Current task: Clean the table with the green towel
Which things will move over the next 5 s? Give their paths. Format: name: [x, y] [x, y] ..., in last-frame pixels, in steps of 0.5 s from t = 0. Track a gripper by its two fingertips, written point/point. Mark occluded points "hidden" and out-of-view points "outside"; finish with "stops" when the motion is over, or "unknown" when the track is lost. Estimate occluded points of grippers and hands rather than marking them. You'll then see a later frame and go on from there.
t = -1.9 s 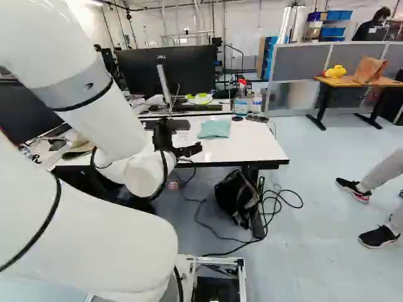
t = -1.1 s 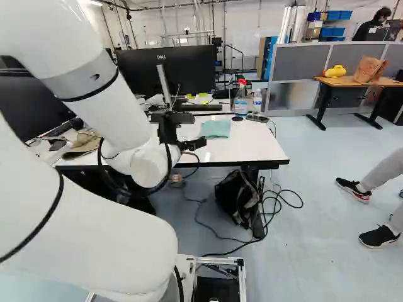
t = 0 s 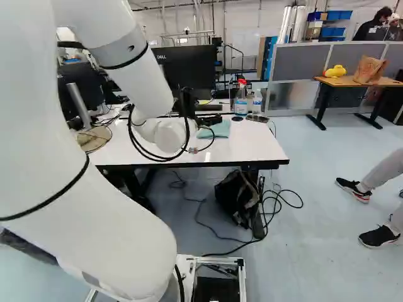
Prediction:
robot's right gripper: [194, 116]/[221, 117] [203, 112]/[228, 114] [206, 109]/[230, 110] [205, 110]/[228, 111] [206, 114]/[228, 116] [207, 119]/[228, 122] [207, 125]/[227, 129] [207, 129]/[226, 132] [215, 131]/[219, 131] [215, 129]/[218, 129] [215, 123]/[218, 124]

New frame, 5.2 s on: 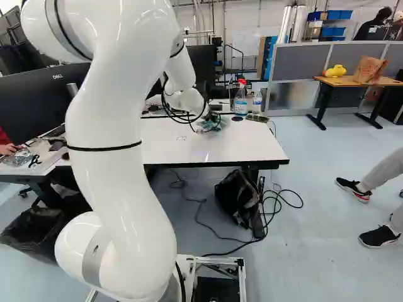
green towel: [212, 124] [206, 122] [198, 122] [190, 123] [181, 124] [179, 126] [180, 130] [180, 133] stops
robot's right gripper: [214, 121]/[217, 122] [208, 119]/[211, 119] [199, 121]/[203, 121] [190, 122]/[194, 122] [182, 122]/[185, 123] [180, 124]/[184, 124] [181, 129]/[185, 130] [181, 130]/[185, 130] [181, 131]/[185, 131] [181, 133]/[184, 133] [181, 135]/[184, 135]

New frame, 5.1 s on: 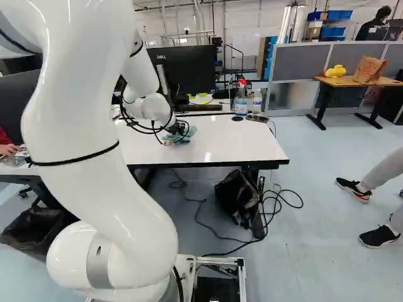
green towel: [179, 135] [178, 136] [178, 137] [184, 136] [188, 132] [191, 128] [188, 127] [182, 130] [178, 133] stops
robot's right gripper: [181, 135]/[184, 135] [181, 138]/[184, 138] [181, 140]/[184, 140] [189, 138]/[192, 138] [192, 134]/[195, 134] [194, 130]/[197, 130] [190, 129]/[192, 129] [183, 132]/[186, 132] [177, 136]/[180, 136] [175, 140]/[178, 140] [182, 138]/[186, 138]

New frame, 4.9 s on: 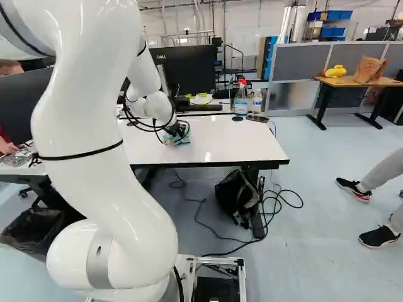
green towel: [177, 136] [180, 133] [181, 129] [181, 127] [178, 130] [178, 133] [181, 137] [188, 138] [190, 135] [194, 135] [197, 139]
robot's right gripper: [181, 138]/[184, 138] [184, 134]/[187, 134] [186, 130]/[189, 130] [183, 128]/[186, 128] [180, 131]/[183, 132] [180, 136]/[183, 136] [184, 139]/[187, 139] [192, 140]/[196, 140] [192, 136]/[196, 136] [195, 132]/[199, 133] [198, 137]/[202, 138]

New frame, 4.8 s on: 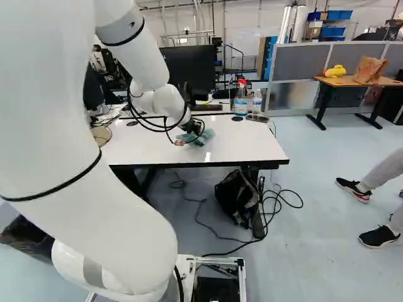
green towel: [196, 137] [198, 141] [198, 137] [192, 128] [186, 121] [179, 117] [172, 115] [164, 113] [159, 111] [156, 110] [155, 110]
robot's right gripper: [197, 135]/[200, 136] [199, 139]/[203, 140] [199, 137]/[203, 137] [194, 126]/[198, 127] [187, 118]/[191, 119] [180, 116]/[183, 116] [173, 114]/[177, 114] [167, 112]/[170, 112] [161, 111]/[164, 111] [157, 109]/[160, 109] [156, 108]/[159, 108]

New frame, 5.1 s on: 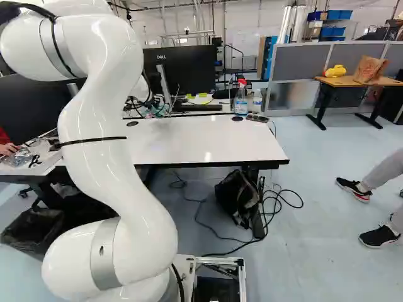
green towel: [155, 110] [156, 114] [157, 120] [157, 122] [160, 123] [162, 123] [166, 124] [172, 122] [172, 121] [171, 119] [164, 121]
robot's right gripper: [156, 109]/[159, 109] [158, 114]/[161, 113] [159, 119]/[162, 119] [161, 124]/[164, 124] [161, 125]/[164, 125] [165, 126]/[168, 126] [172, 126]/[175, 126] [179, 124]/[182, 124] [179, 121]/[182, 121] [174, 120]/[177, 120] [167, 122]/[170, 122]

